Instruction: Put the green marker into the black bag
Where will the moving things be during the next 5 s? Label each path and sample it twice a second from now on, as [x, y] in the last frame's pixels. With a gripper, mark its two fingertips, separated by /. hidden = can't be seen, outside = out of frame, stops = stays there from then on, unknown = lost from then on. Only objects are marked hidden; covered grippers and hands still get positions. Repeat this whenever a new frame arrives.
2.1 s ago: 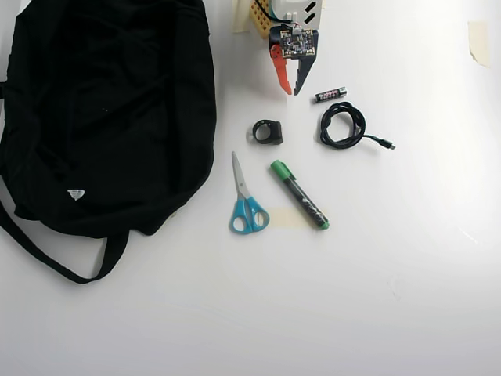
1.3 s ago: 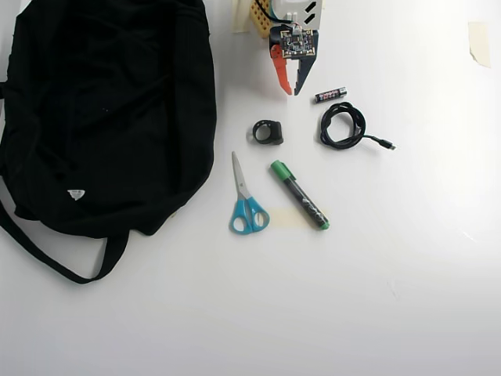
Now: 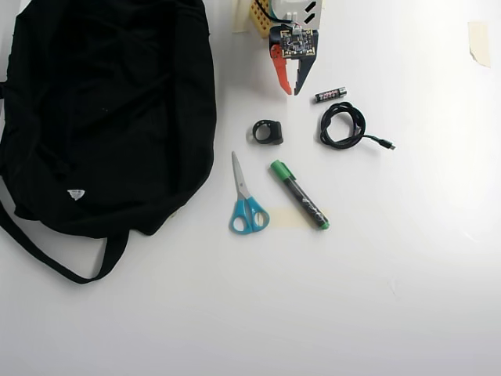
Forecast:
gripper: [295, 96]/[295, 96] [302, 114]/[302, 114] [311, 119]/[311, 119] [318, 129]/[318, 129] [330, 147]/[330, 147] [323, 171]/[323, 171] [326, 206]/[326, 206] [319, 212]/[319, 212] [321, 183]/[321, 183] [315, 166]/[315, 166] [326, 139]/[326, 139]

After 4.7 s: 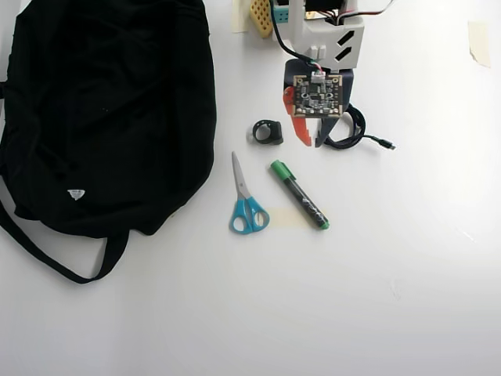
gripper: [315, 152]/[315, 152] [325, 139]/[325, 139] [324, 139]/[324, 139] [312, 140]/[312, 140] [303, 141]/[295, 149] [301, 157]/[289, 170] [308, 172]/[297, 187] [306, 176]/[297, 191] [307, 191]/[298, 207] stops

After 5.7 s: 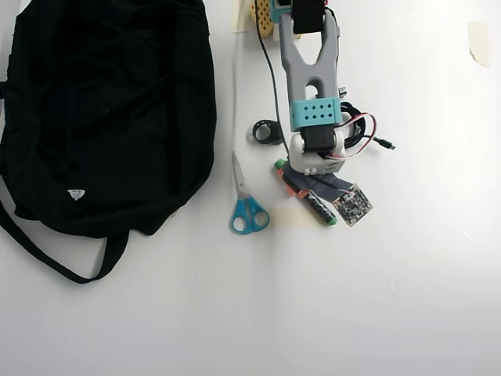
green marker: [305, 193] [308, 189] [311, 185] [311, 177] [309, 166] [308, 156] [310, 126] [282, 94] [219, 81] [177, 59] [135, 37]
gripper: [306, 190]/[304, 194] [306, 187]/[304, 191] [310, 181]/[308, 185] [313, 180]/[310, 184] [309, 179]/[305, 183] [311, 158]/[307, 161] [316, 124]/[311, 126] [295, 96]/[290, 98] [226, 90]/[221, 89] [158, 49]/[154, 46] [132, 38]/[129, 34]

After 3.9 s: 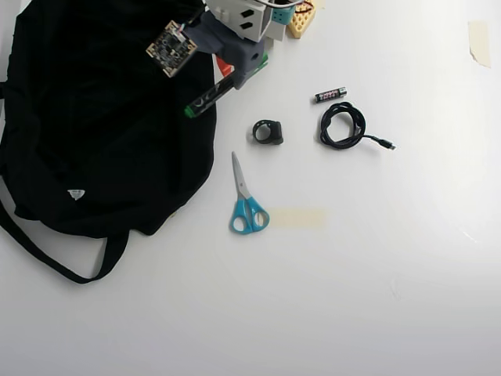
green marker: [227, 85] [185, 63] [143, 41] [120, 40] [124, 69] stops
gripper: [240, 92]/[235, 92] [173, 63]/[168, 60] [137, 38]/[133, 34] [123, 58]/[119, 55] [119, 40]/[100, 23] [260, 62]/[260, 62] [301, 58]/[300, 58] [300, 75]/[299, 75] [296, 75]/[296, 75] [293, 81]/[293, 81] [291, 87]/[291, 87]

